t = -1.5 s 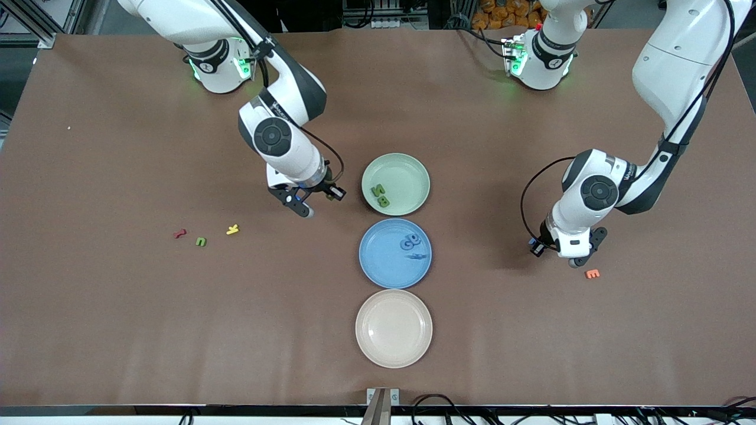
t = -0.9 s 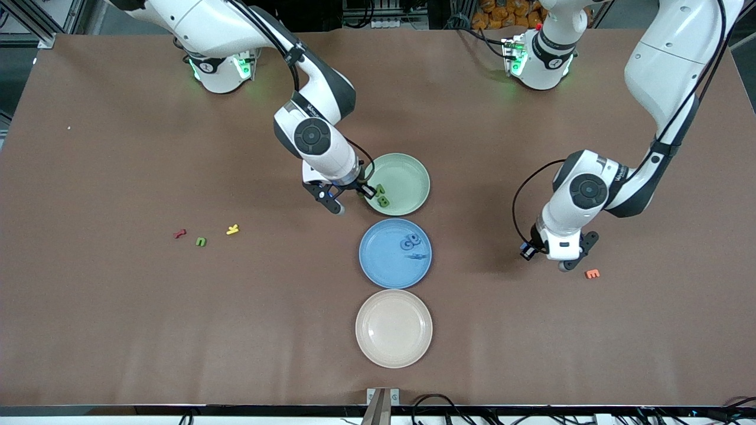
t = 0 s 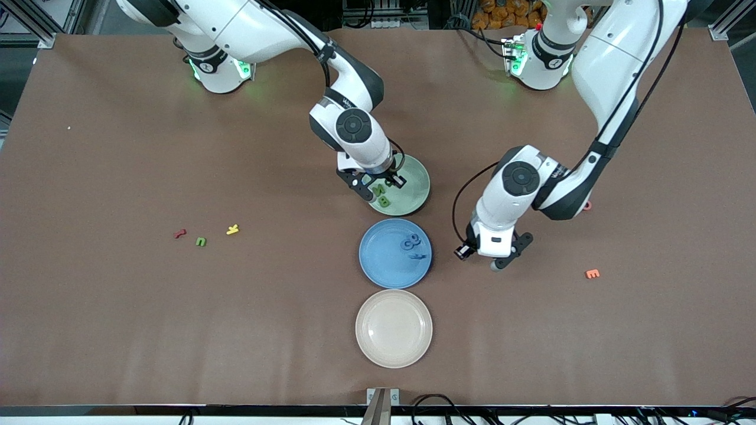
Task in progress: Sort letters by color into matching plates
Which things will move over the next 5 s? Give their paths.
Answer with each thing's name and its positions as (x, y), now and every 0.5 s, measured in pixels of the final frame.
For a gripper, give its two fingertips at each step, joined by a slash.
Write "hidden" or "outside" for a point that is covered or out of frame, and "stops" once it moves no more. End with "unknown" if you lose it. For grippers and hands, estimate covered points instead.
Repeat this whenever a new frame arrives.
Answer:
robot's left gripper: (463, 258)/(469, 252) (435, 258)/(441, 253) (429, 259)/(436, 253) (404, 255)/(411, 250) (397, 257)/(418, 244) (417, 259)/(447, 247) (449, 254)/(483, 249) (498, 250)/(536, 251) (529, 248)/(568, 249) (552, 232)/(591, 228) (552, 216)/(591, 212)
robot's right gripper: (389, 177)/(395, 182) (393, 177)/(401, 185) (387, 177)/(406, 195) (368, 176)/(390, 194) (334, 171)/(360, 187) (288, 171)/(318, 184) (229, 175)/(261, 185) (184, 189)/(217, 194) (157, 204)/(189, 208) (157, 218)/(187, 221) (171, 228)/(197, 230)

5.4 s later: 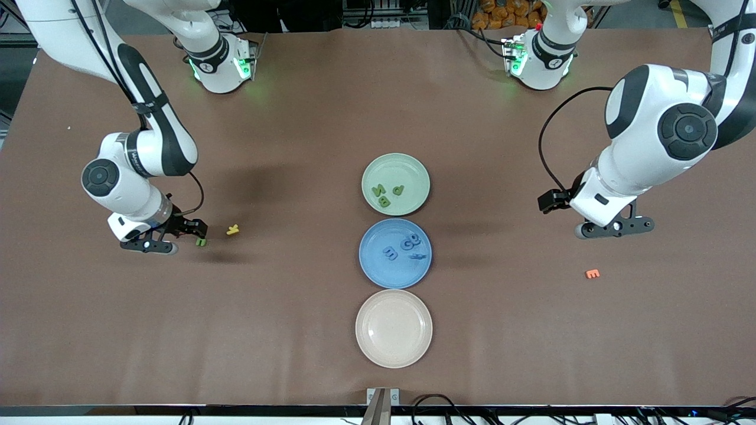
robot's left gripper: (546, 210)/(585, 206) (562, 198)/(602, 193) (586, 201)/(628, 197) (614, 186)/(661, 186) (618, 183)/(667, 186) (615, 183)/(664, 187) (616, 185)/(665, 189) (624, 184)/(674, 192) (627, 186)/(677, 191) (624, 186)/(674, 190) (619, 184)/(668, 189)
robot's right gripper: (178, 234)/(202, 236) (182, 237)/(203, 239) (186, 238)/(205, 239) (191, 238)/(209, 240) (192, 239)/(208, 241) (193, 240)/(206, 242) (196, 241)/(204, 242) (194, 241)/(202, 242) (191, 243)/(199, 244) (195, 241)/(204, 243) (219, 237)/(227, 239)

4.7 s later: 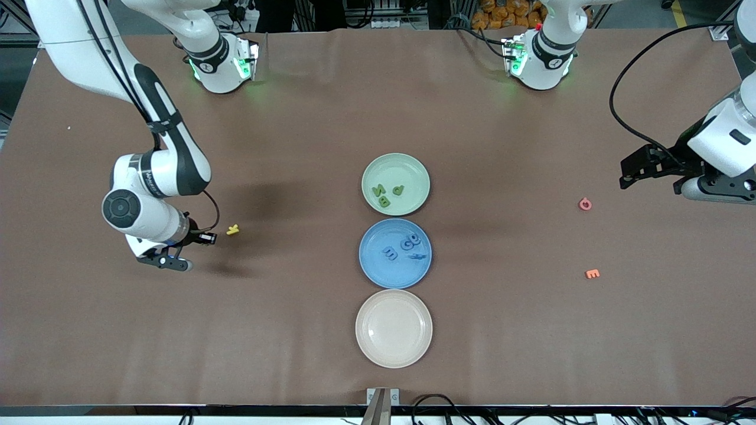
robot's right gripper: (200, 240)/(209, 242) (230, 234)/(238, 236) (260, 225)/(267, 228) (292, 214)/(299, 218) (326, 204)/(333, 209) (355, 194)/(362, 198) (372, 186)/(378, 191) (384, 180)/(390, 185) (385, 174)/(397, 191) (383, 171)/(402, 194) (380, 175)/(401, 196)

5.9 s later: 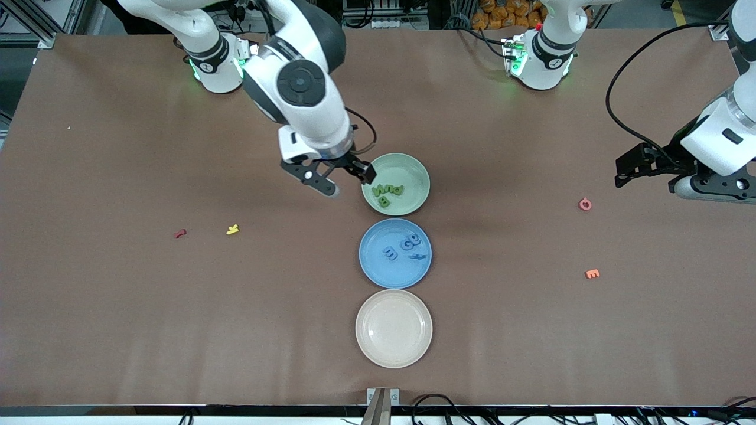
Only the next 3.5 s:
robot's right gripper: (333, 162)/(364, 180) (279, 157)/(314, 173) (218, 149)/(258, 162) (157, 146)/(200, 155) (95, 146)/(140, 152) (71, 152)/(118, 160) (36, 154)/(85, 163) (24, 163)/(74, 168)

